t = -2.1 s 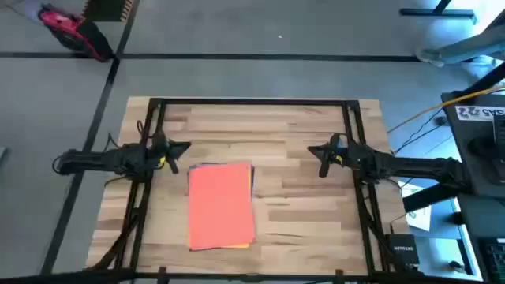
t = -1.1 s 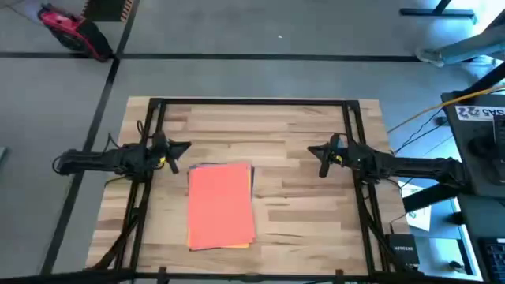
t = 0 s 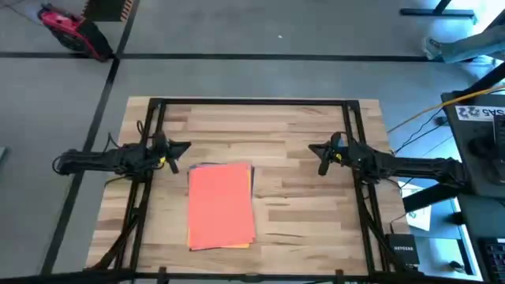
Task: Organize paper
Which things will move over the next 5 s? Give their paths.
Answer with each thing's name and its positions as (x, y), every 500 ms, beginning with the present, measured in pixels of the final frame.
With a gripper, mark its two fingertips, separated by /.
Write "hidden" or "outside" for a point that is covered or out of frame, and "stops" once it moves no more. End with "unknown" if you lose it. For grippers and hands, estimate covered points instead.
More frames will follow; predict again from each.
red paper sheet: (221, 205) (221, 205) (221, 205) (221, 205) (221, 205) (221, 205) (221, 205) (222, 204) (226, 197) (242, 166) (265, 153)
right gripper: (309, 146)/(321, 175) (308, 144)/(322, 174) (304, 140)/(323, 169) (276, 145)/(294, 166) (244, 159)/(256, 170) (245, 166)/(254, 176) (242, 168)/(251, 177) (241, 167)/(249, 175) (241, 162)/(249, 170) (248, 140)/(257, 148) (265, 127)/(275, 134)

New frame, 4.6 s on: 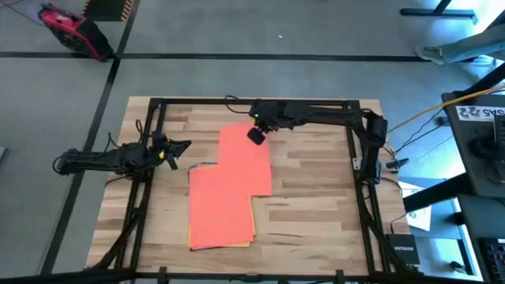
red paper sheet: (245, 160) (270, 151) (294, 143) (302, 140) (302, 140) (301, 140) (301, 140) (301, 140) (301, 140) (305, 139) (310, 139)
left gripper: (191, 142)/(175, 169) (189, 138)/(176, 164) (188, 134)/(178, 159) (188, 133)/(178, 159) (188, 134)/(178, 160) (191, 136)/(179, 161) (198, 135)/(185, 160) (204, 134)/(191, 158) (210, 134)/(196, 158) stops
right gripper: (249, 136)/(259, 144) (269, 125)/(279, 132) (290, 114)/(299, 121) (300, 112)/(309, 118) (303, 112)/(311, 118) (294, 121)/(302, 129) (291, 132)/(300, 141) (289, 143)/(297, 152) (286, 153)/(294, 163) (286, 152)/(294, 162) (290, 149)/(296, 158)

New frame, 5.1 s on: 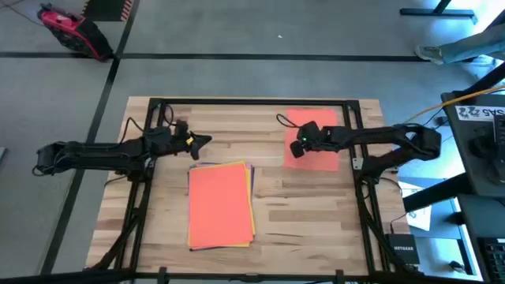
red paper sheet: (220, 206) (220, 206) (220, 206) (222, 201) (224, 192) (225, 186) (225, 183) (225, 183) (229, 177) (239, 169) (265, 161)
stack of colored paper: (221, 206) (221, 206) (221, 206) (223, 201) (225, 192) (225, 187) stops
right gripper: (290, 148)/(297, 158) (265, 158)/(275, 169) (245, 172)/(256, 181) (236, 178)/(245, 185) (235, 167)/(244, 175) (237, 158)/(246, 166) (237, 153)/(246, 161) (236, 153)/(244, 161) (238, 147)/(246, 155) (244, 140)/(253, 148) (266, 133)/(276, 140)

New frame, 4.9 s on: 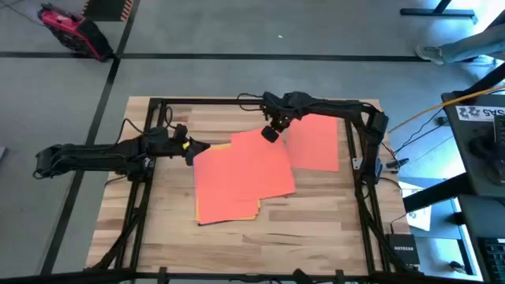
red paper sheet: (262, 163) (279, 154) (295, 145) (312, 136) stops
right gripper: (263, 135)/(272, 142) (280, 127)/(289, 134) (296, 119)/(305, 126) (313, 110)/(321, 118) (312, 110)/(320, 117) (311, 109)/(318, 116) (297, 113)/(304, 121) (283, 117)/(289, 126) (273, 121)/(279, 131) stops

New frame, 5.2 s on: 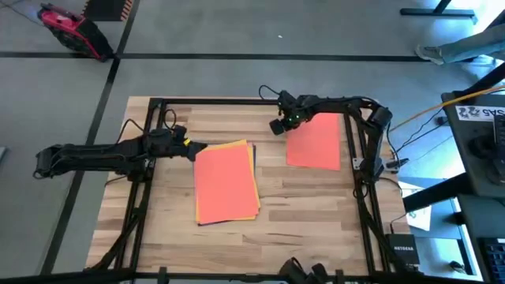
right gripper: (270, 125)/(276, 135) (271, 126)/(277, 136) (272, 127)/(279, 136) (274, 128)/(280, 137) (267, 136)/(275, 145) (258, 141)/(267, 150) (246, 146)/(258, 154) (243, 147)/(255, 156) (244, 148)/(253, 157) (246, 148)/(254, 157) (247, 152)/(257, 159)

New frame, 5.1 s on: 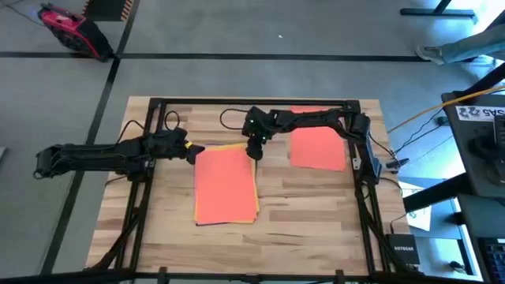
red paper sheet: (225, 185) (225, 185) (225, 185) (233, 179) (249, 169) (285, 150) (307, 138) (315, 134) stops
right gripper: (247, 153)/(257, 159) (245, 160)/(256, 165) (243, 161)/(254, 166) (251, 156)/(261, 161) (261, 150)/(272, 155) (284, 129)/(295, 135) (305, 119)/(315, 125) (314, 116)/(324, 123) (317, 116)/(327, 122) stops

